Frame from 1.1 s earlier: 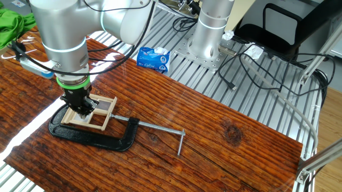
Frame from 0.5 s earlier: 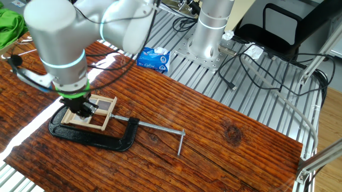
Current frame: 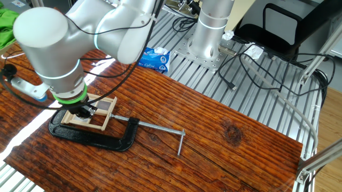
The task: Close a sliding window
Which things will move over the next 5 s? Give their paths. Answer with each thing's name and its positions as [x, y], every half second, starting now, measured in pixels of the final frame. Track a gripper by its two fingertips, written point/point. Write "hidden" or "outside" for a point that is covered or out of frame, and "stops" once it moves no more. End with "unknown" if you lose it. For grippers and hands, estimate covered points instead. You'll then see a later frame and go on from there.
gripper: [84, 117]/[84, 117] [85, 116]/[85, 116] [86, 116]/[86, 116] [86, 116]/[86, 116] [86, 115]/[86, 115] [87, 116]/[87, 116] [88, 116]/[88, 116] [88, 116]/[88, 116] [89, 116]/[89, 116] [90, 116]/[90, 116] [92, 117]/[92, 117]

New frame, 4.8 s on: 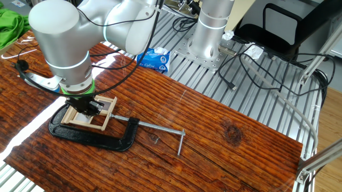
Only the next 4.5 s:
wooden sliding window sash with translucent pane: [84, 117] [87, 118] [90, 118] [93, 119] [95, 119] stops
gripper: [91, 117]/[91, 117] [93, 117]/[93, 117] [96, 117]/[96, 117] [99, 118]/[99, 118] [101, 118]/[101, 118] [104, 118]/[104, 118] [105, 118]/[105, 118] [100, 117]/[100, 117] [91, 114]/[91, 114] [82, 113]/[82, 113]

